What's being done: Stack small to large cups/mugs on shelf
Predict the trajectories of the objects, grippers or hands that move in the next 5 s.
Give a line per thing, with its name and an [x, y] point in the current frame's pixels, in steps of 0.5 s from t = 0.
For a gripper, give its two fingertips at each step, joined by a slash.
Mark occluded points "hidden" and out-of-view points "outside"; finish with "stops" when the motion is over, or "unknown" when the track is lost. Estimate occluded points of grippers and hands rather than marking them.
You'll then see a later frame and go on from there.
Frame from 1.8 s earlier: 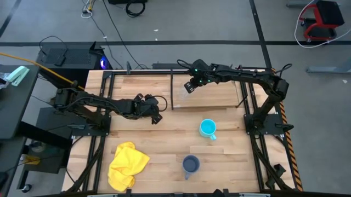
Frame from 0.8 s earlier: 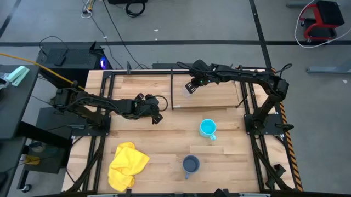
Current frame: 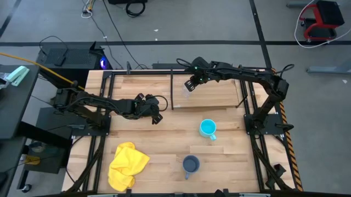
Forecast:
turquoise mug: [208, 129] [208, 129] [208, 129] [208, 129] [208, 129] [208, 129] [207, 130] [207, 130] [206, 130] [206, 119] [207, 106]
robot's right gripper: [190, 81]/[191, 80] [201, 92]/[202, 91] [209, 116]/[210, 114] [215, 120]/[216, 118] [213, 122]/[214, 120] [210, 121]/[211, 119] [210, 123]/[211, 121] [210, 123]/[211, 121] [208, 123]/[209, 121] [208, 122]/[208, 122] [210, 116]/[210, 116]

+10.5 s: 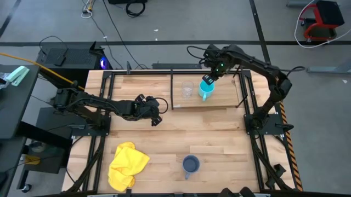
grey-blue mug: [191, 166] [191, 166] [191, 166] [191, 166] [191, 166] [191, 166] [191, 165] [192, 163] [195, 161] [198, 160] [206, 149]
robot's right gripper: [212, 80]/[213, 79] [208, 103]/[209, 101] [203, 147]/[203, 144] [200, 153]/[201, 151] [198, 155]/[199, 152] [198, 157]/[198, 153] [196, 158]/[197, 154] [198, 156]/[199, 153] [197, 154]/[198, 153] [199, 149]/[199, 149] [207, 138]/[207, 138]

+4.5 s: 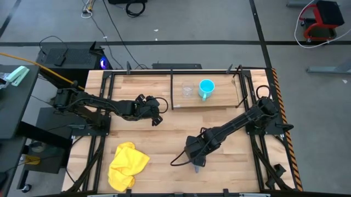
grey-blue mug: [198, 160] [206, 149] [218, 120] [225, 94] [229, 85] [227, 85] stops
robot's right gripper: [199, 149]/[199, 149] [207, 138]/[207, 138] [222, 111]/[222, 111] [230, 85]/[230, 85] [233, 78]/[233, 78] [231, 79]/[231, 79] [230, 81]/[230, 81] [229, 81]/[229, 81] stops

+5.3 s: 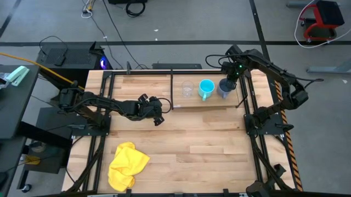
robot's left gripper: [159, 106]/[159, 106] [159, 106]/[159, 106] [159, 106]/[159, 106] [159, 106]/[159, 106] [160, 105]/[161, 106] [160, 105]/[160, 106] [172, 120]/[173, 120] [159, 106]/[159, 107] [142, 95]/[142, 96] [125, 93]/[125, 94] [118, 93]/[118, 94]
robot's right gripper: [227, 81]/[228, 80] [227, 80]/[228, 79] [228, 78]/[229, 76] [220, 84]/[221, 82] [209, 108]/[209, 108] [209, 125]/[209, 124] [223, 157]/[222, 156] [233, 155]/[231, 154] [265, 111]/[264, 110] [270, 108]/[269, 107] [259, 116]/[258, 115]

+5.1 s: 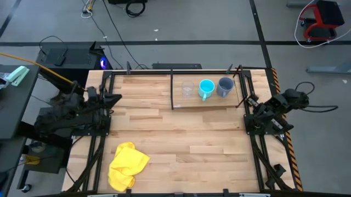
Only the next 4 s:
robot's left gripper: [121, 94]/[121, 95] [131, 98]/[131, 98] [136, 103]/[136, 103] [138, 105]/[138, 106] stops
robot's right gripper: [256, 118]/[255, 117] [246, 125]/[245, 124] [236, 131]/[235, 130] [225, 133]/[224, 132] [220, 121]/[220, 120] stops

